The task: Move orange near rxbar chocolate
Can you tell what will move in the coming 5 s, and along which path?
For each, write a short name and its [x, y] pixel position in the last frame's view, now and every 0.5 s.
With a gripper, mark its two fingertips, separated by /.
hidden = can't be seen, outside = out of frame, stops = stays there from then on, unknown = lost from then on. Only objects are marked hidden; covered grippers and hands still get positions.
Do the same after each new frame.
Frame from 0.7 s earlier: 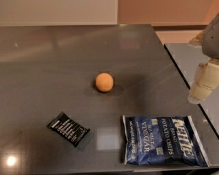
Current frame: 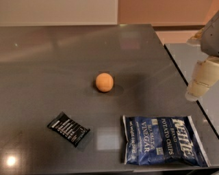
orange: [104, 82] [104, 82] [104, 82] [104, 82] [104, 82] [104, 82] [104, 82] [104, 83] [104, 84] [104, 85] [100, 90]
robot gripper: [190, 98]/[189, 42] [172, 91]/[172, 41] [153, 84]/[156, 39] [135, 87]/[139, 43] [118, 89]/[122, 48] [111, 92]/[114, 52] [105, 97]/[106, 60] [104, 96]/[106, 66] [104, 95]/[105, 72] [103, 95]/[104, 76] [102, 101]/[99, 80]

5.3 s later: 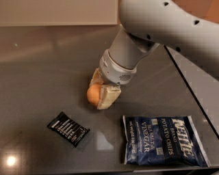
orange: [98, 95] [96, 96] [94, 96] [93, 95] [89, 96] [85, 96] [81, 96] [80, 102] [76, 106] [76, 107] [78, 106]
robot gripper: [102, 107]/[93, 84] [101, 107]/[93, 85] [98, 106]/[92, 85] [96, 106]/[91, 86] [93, 107]/[88, 86] [89, 107]/[84, 86] [86, 108]/[80, 87] [84, 114]/[78, 93] [82, 118]/[75, 96] [82, 119]/[74, 97] [84, 122]/[72, 93]

